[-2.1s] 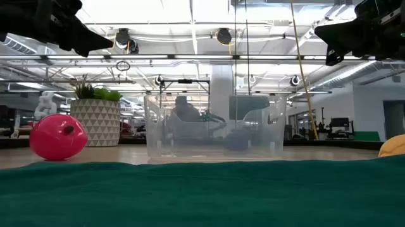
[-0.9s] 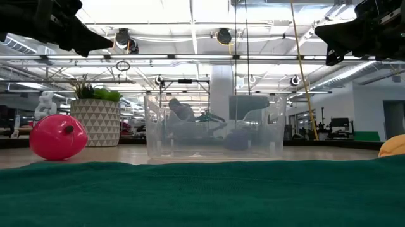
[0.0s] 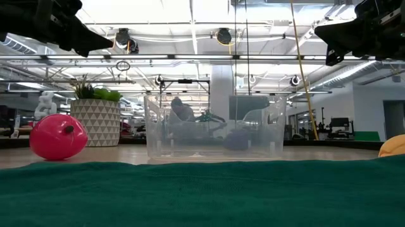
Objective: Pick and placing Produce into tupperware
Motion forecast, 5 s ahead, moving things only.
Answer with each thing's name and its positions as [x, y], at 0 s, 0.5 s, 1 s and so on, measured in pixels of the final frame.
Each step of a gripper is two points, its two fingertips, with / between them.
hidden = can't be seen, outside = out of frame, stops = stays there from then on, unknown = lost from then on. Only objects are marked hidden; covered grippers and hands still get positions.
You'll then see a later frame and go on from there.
robot's left gripper: [113, 46]/[113, 46] [113, 46]/[113, 46] [113, 46]/[113, 46] [113, 46]/[113, 46] [113, 46]/[113, 46] [114, 43]/[114, 43] [114, 42]/[114, 42] [113, 48]/[113, 48] [117, 37]/[117, 37] [117, 39]/[117, 39] [117, 41]/[117, 41]
robot's right gripper: [315, 31]/[315, 31] [315, 31]/[315, 31] [315, 31]/[315, 31] [315, 31]/[315, 31] [315, 31]/[315, 31] [315, 31]/[315, 31] [316, 28]/[316, 28] [315, 30]/[315, 30] [311, 37]/[311, 37] [310, 48]/[310, 48] [315, 22]/[315, 22]

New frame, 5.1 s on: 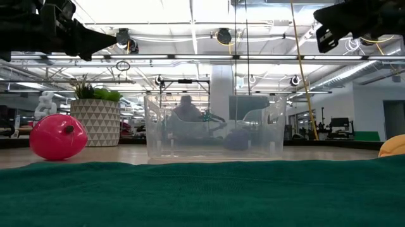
robot's left gripper: [117, 41]/[117, 41] [117, 42]/[117, 42] [117, 44]/[117, 44] [117, 45]/[117, 45] [117, 45]/[117, 45] [117, 47]/[117, 47] stops
robot's right gripper: [313, 17]/[313, 17] [312, 13]/[312, 13] [312, 23]/[312, 23] [323, 26]/[323, 26] [342, 35]/[342, 35] [374, 58]/[374, 58] [398, 72]/[398, 72] [400, 72]/[399, 73] [391, 69]/[387, 74] [398, 61]/[382, 79] [398, 71]/[382, 88]

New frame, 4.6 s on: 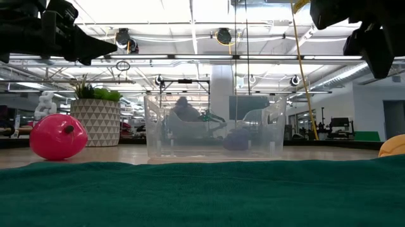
toy hot dog: [397, 148] [397, 148] [397, 148] [397, 148] [397, 148] [397, 148] [397, 149] [393, 133] [387, 112] [382, 92] [371, 67]
robot's right gripper: [398, 61]/[382, 80] [403, 79]/[386, 95] outside/[392, 122] outside/[402, 133] outside/[404, 144] outside outside outside outside/[400, 138] [387, 95]/[376, 106] [365, 69]/[356, 79]

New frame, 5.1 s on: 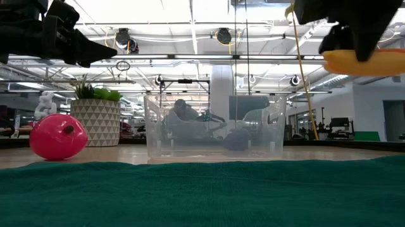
toy hot dog: [368, 62] [340, 61] [314, 45] [296, 41] [287, 43] [274, 44] [256, 46] [240, 48] [220, 53] [220, 62] [226, 73]
robot's right gripper: [357, 65]/[349, 75] [330, 61]/[323, 70] [304, 41]/[298, 50] [285, 42]/[282, 50] [281, 44]/[278, 52] [268, 38]/[265, 47] [252, 46]/[250, 55] [235, 48]/[233, 57] [215, 49]/[214, 58] [206, 62]/[205, 70] [214, 72]/[212, 79]

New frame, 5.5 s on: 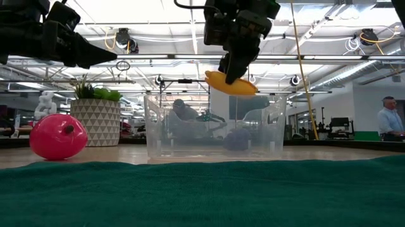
toy hot dog: [231, 84] [229, 101] [230, 111] [231, 118] [231, 119] [233, 119] [231, 118] [227, 117] [225, 118] [226, 124] [228, 129]
robot's right gripper: [227, 83]/[224, 89] [225, 99]/[222, 104] [226, 110]/[223, 114] [227, 119]/[225, 121] [228, 121]/[224, 121] [229, 119]/[225, 119] [228, 118]/[223, 118] [222, 117]/[219, 117] [222, 117]/[220, 117] [222, 123]/[221, 123] [223, 130]/[223, 129]

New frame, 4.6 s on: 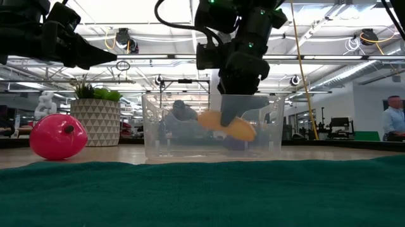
toy hot dog: [227, 125] [228, 129] [225, 137] [230, 142] [232, 144] stops
robot's right gripper: [222, 126]/[221, 125] [224, 129]/[222, 129] [223, 139]/[220, 138] [229, 148]/[224, 146] [230, 155]/[225, 153] [232, 156]/[227, 154] [229, 156]/[224, 154] [230, 156]/[223, 154] [228, 147]/[221, 145] [228, 145]/[222, 145] [227, 141]/[221, 141]

